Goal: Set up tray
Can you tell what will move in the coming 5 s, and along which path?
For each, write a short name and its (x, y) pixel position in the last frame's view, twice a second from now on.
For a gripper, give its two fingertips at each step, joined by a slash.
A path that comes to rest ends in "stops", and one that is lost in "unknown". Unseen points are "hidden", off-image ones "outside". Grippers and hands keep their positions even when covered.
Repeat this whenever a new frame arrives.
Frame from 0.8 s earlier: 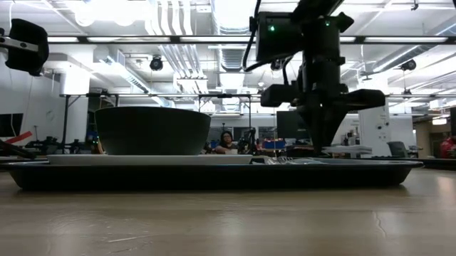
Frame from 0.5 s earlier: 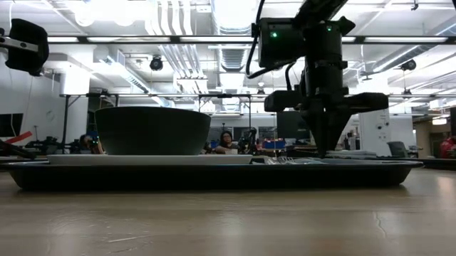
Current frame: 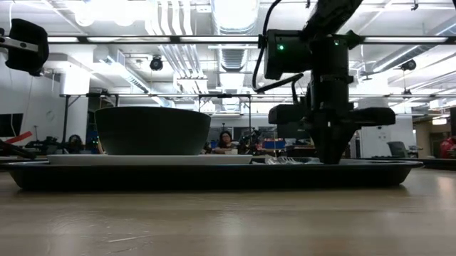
robot's right gripper: (328, 170)/(329, 170) (325, 171)/(334, 171) (329, 153)/(337, 153) (290, 117)/(297, 118) (244, 98)/(248, 98) (244, 18)/(241, 23) (301, 26)/(299, 30) (330, 35)/(328, 38) (342, 48)/(339, 51) (343, 44)/(340, 47) (343, 37)/(340, 41)

